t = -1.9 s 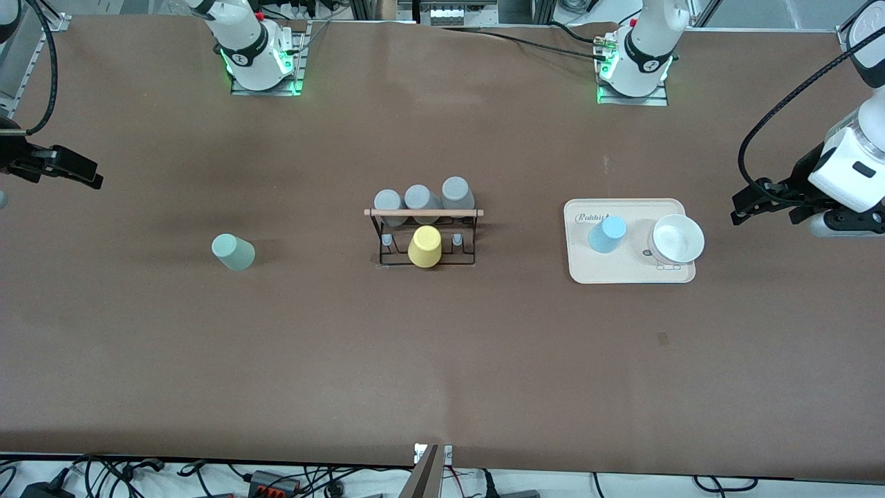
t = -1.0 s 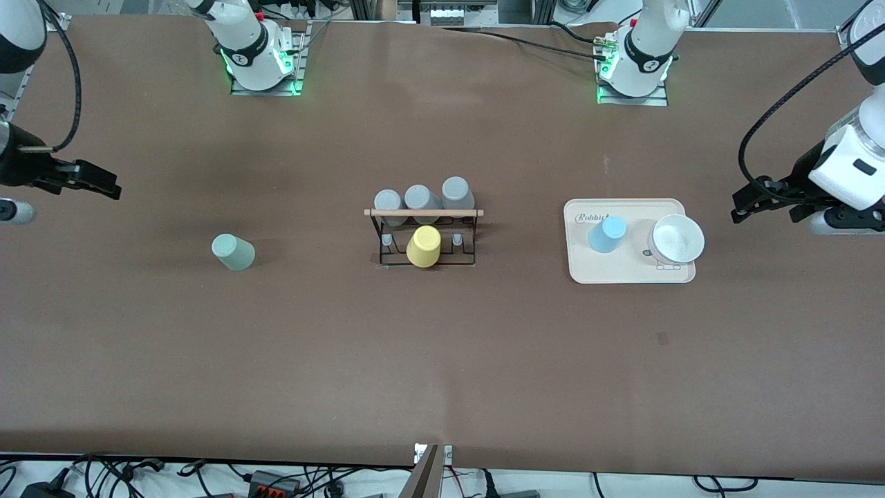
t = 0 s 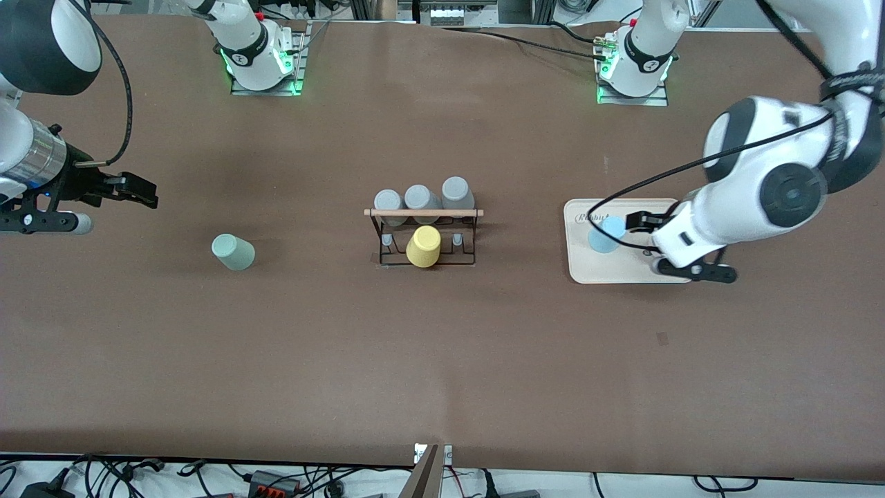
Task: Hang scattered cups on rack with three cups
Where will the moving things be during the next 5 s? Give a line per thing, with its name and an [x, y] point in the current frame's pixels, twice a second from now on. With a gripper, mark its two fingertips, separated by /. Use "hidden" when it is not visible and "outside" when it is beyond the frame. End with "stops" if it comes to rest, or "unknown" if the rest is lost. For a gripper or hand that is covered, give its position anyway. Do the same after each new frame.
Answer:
light blue cup: [607, 234] [607, 234] [607, 234] [607, 234] [607, 234] [605, 255] hidden hidden hidden hidden hidden
robot's left gripper: [632, 228]/[677, 234] [596, 237]/[636, 244] [597, 237]/[635, 243] [595, 230]/[631, 236] [598, 227]/[623, 231] [610, 242]/[638, 247] [540, 258]/[569, 268] [487, 237]/[516, 249] [451, 216]/[480, 224] [445, 222]/[474, 230] [441, 223]/[468, 231]
robot's right gripper: [102, 202]/[153, 204] [110, 202]/[160, 203] [130, 193]/[177, 194] [139, 189]/[185, 189] [142, 188]/[187, 188] [144, 189]/[189, 189] [143, 198]/[187, 199] [169, 238]/[209, 239] [195, 254]/[233, 250] [202, 251]/[239, 247] [205, 249]/[242, 245]

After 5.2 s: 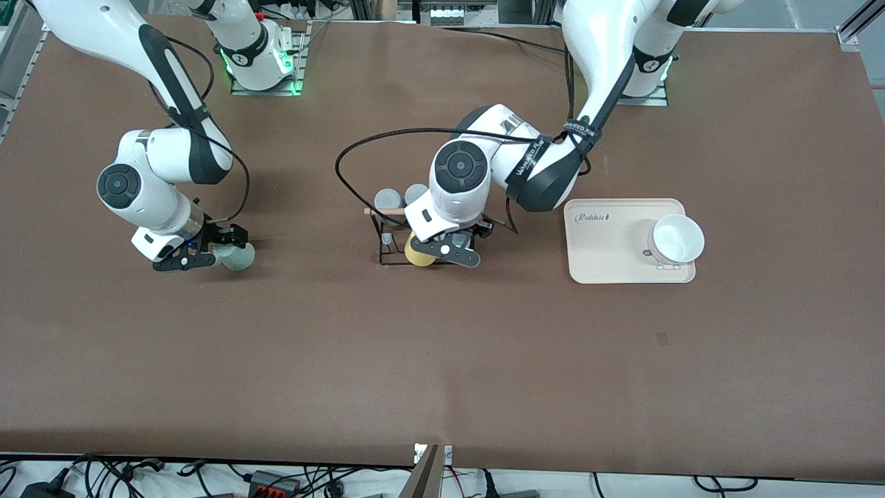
mint green cup: [232, 252] [228, 253] [219, 254] [242, 241] [324, 228] [367, 228] [379, 231] [386, 236] [389, 242] stops
robot's left gripper: [442, 226]/[469, 233] [443, 228]/[476, 236] [502, 241]/[549, 245] [641, 277]/[690, 272] [725, 264]/[779, 265] [739, 219]/[796, 220] [731, 216]/[786, 216] [741, 211]/[796, 210] stops
robot's right gripper: [207, 249]/[241, 245] [212, 250]/[238, 247] [199, 249]/[226, 246] [215, 233]/[245, 230] [306, 213]/[337, 215] [352, 213]/[381, 216] [362, 220]/[391, 222] [367, 224]/[396, 226] [371, 230]/[400, 231] [373, 234]/[401, 235] [364, 236]/[403, 238]

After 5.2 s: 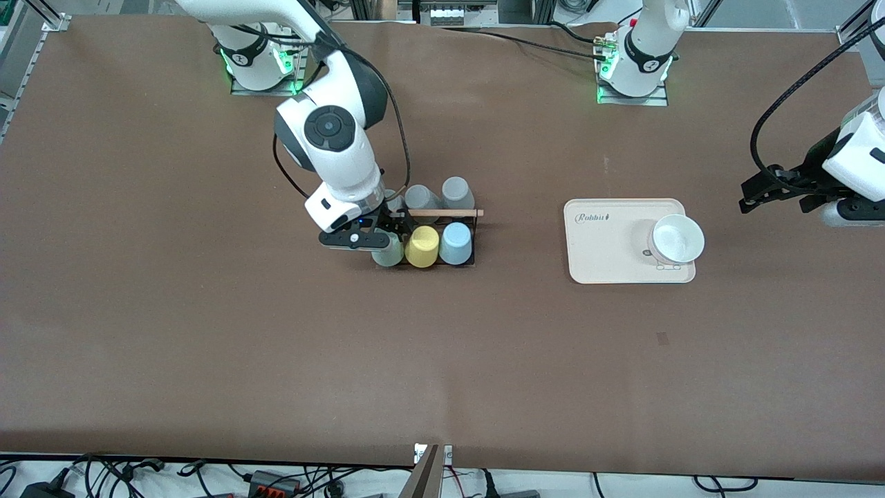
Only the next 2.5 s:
robot's right gripper: [359, 235]/[399, 238] [289, 220]/[338, 224] [120, 220]/[175, 227] [50, 181]/[104, 192] [57, 176]/[110, 186] [60, 174]/[113, 183]

